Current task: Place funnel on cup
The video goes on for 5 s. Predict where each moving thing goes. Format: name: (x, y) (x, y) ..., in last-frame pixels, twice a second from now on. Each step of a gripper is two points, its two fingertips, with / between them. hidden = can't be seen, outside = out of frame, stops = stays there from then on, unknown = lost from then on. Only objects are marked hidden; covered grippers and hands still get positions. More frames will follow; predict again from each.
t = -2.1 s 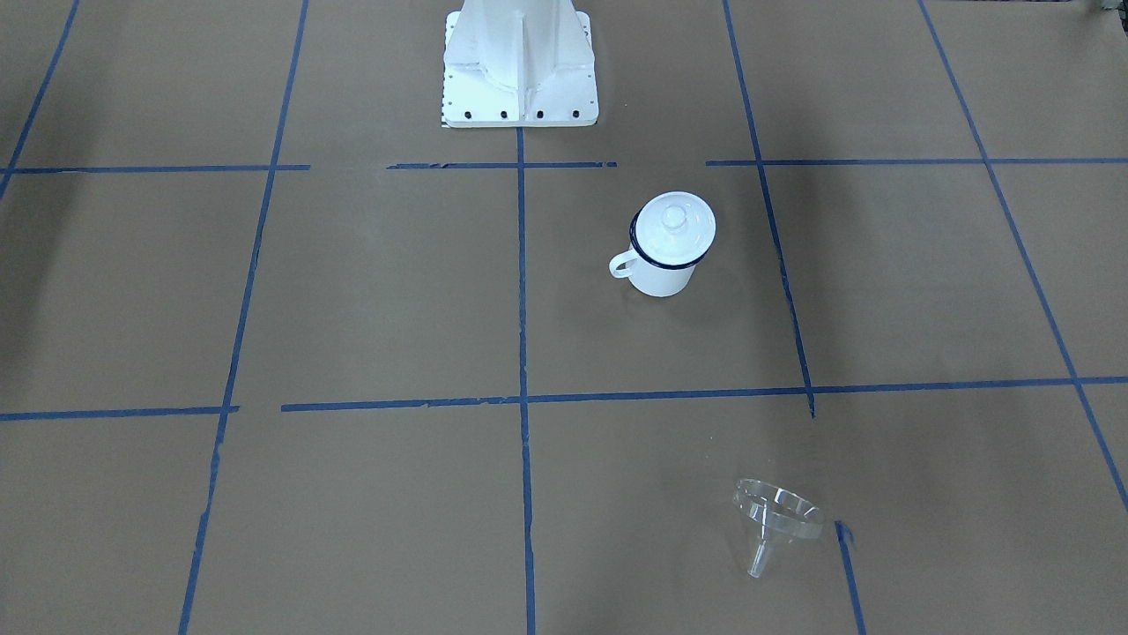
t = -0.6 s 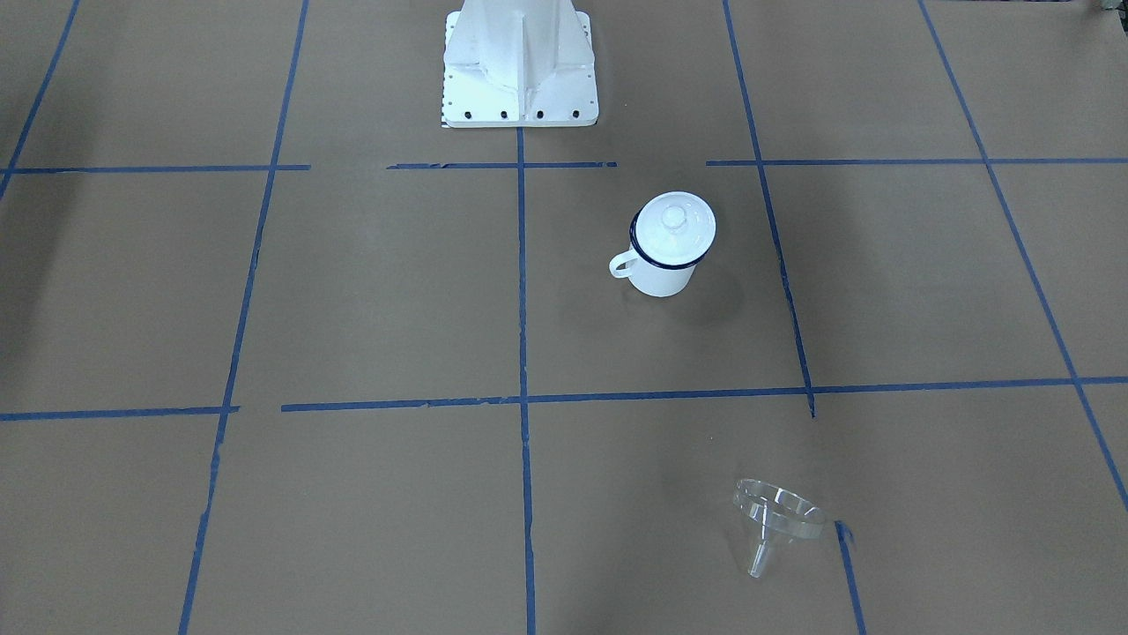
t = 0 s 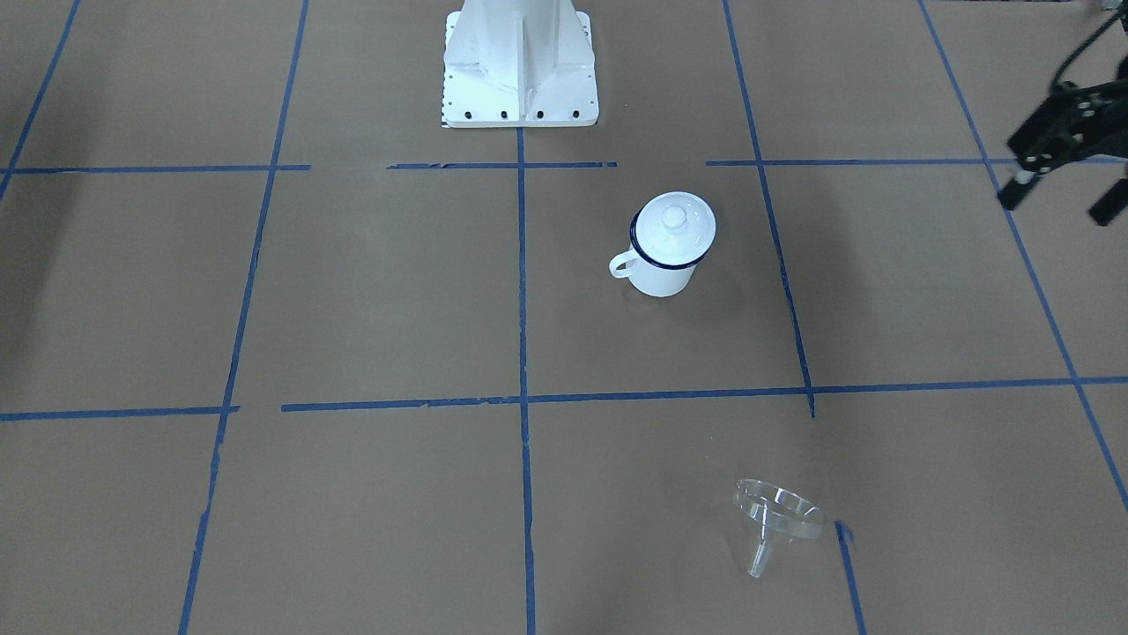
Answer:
robot's left gripper: (1095, 221)/(1008, 207) (856, 205)/(781, 208) (754, 191)/(684, 205) (720, 204)/(655, 220) (713, 213)/(656, 229) (707, 220)/(651, 234) (702, 225)/(655, 237) (687, 230)/(671, 234) (699, 225)/(663, 234) (709, 218)/(651, 232) (707, 219)/(651, 232)

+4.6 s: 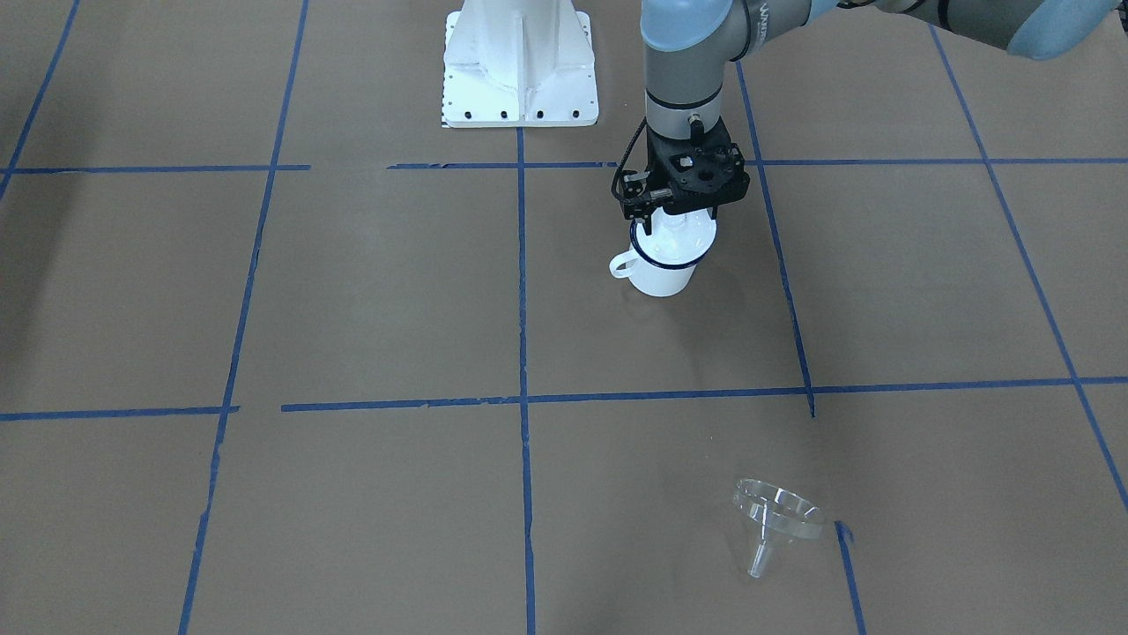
white round lid: (675, 228) (675, 228) (675, 228) (683, 220) (693, 211) (747, 186) (761, 197) (758, 221) (755, 240) stops
robot's left gripper: (709, 218)/(651, 232) (706, 218)/(651, 232) (701, 220)/(655, 231) (691, 220)/(668, 226) (722, 193)/(697, 195) (793, 175)/(768, 171) (804, 224)/(783, 220) (780, 240)/(760, 237) (769, 239)/(749, 236) (771, 242)/(738, 237) (818, 256)/(760, 248)

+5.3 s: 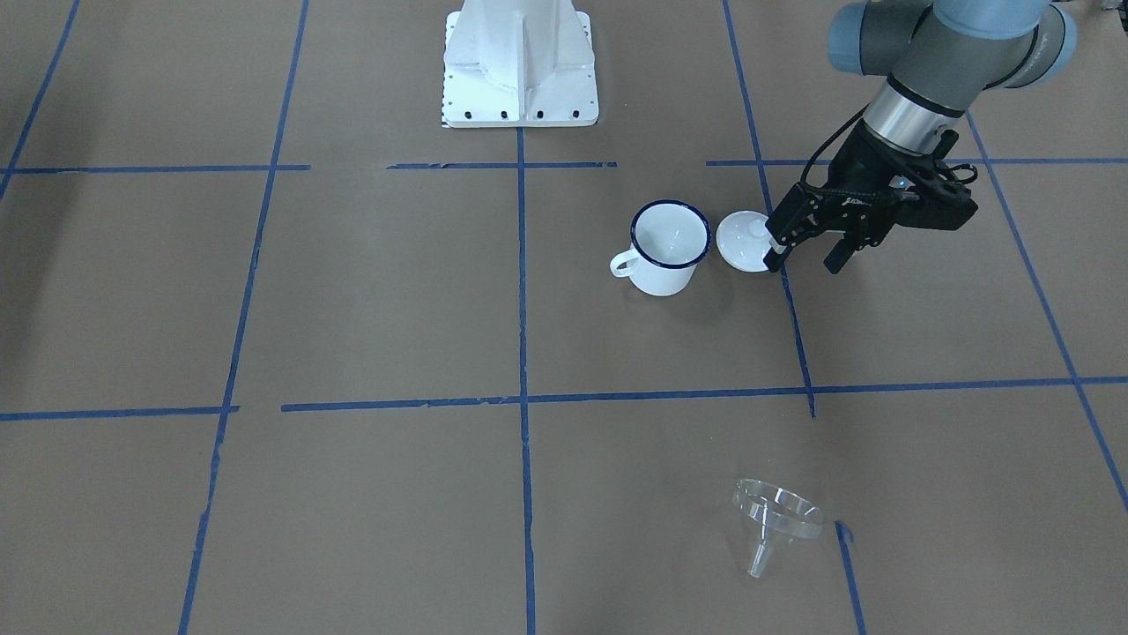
clear plastic funnel: (775, 519) (775, 519) (775, 519) (775, 519) (786, 523) (798, 527) (789, 481) (757, 379) (743, 248) (726, 212) (706, 220)
robot's left gripper: (827, 272)/(772, 270) (797, 359)/(775, 386) (793, 453)/(792, 493) (791, 498)/(793, 541) (791, 514)/(792, 544) (797, 537)/(797, 539) (813, 544)/(814, 546) (751, 419)/(750, 421) (728, 256)/(726, 257) (695, 201)/(692, 203) (656, 222)/(653, 223)

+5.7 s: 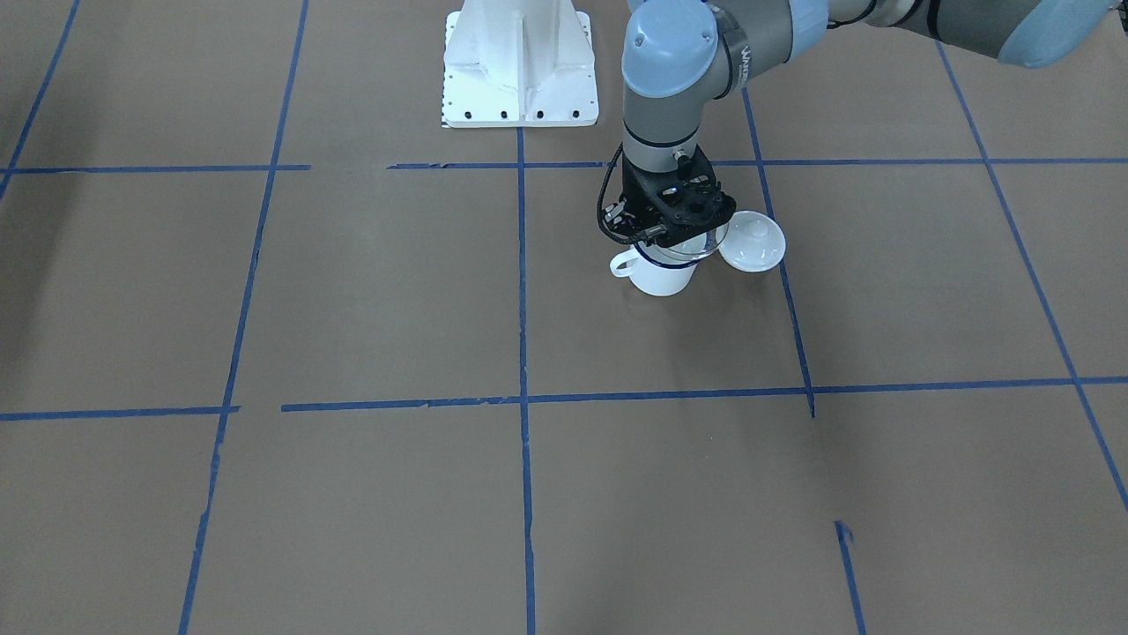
robot's left gripper: (652, 242)/(649, 243) (647, 243)/(644, 244) (646, 244)/(638, 247) (675, 232)/(627, 247) (842, 249)/(766, 253) (1126, 254)/(1040, 245) outside outside outside stops

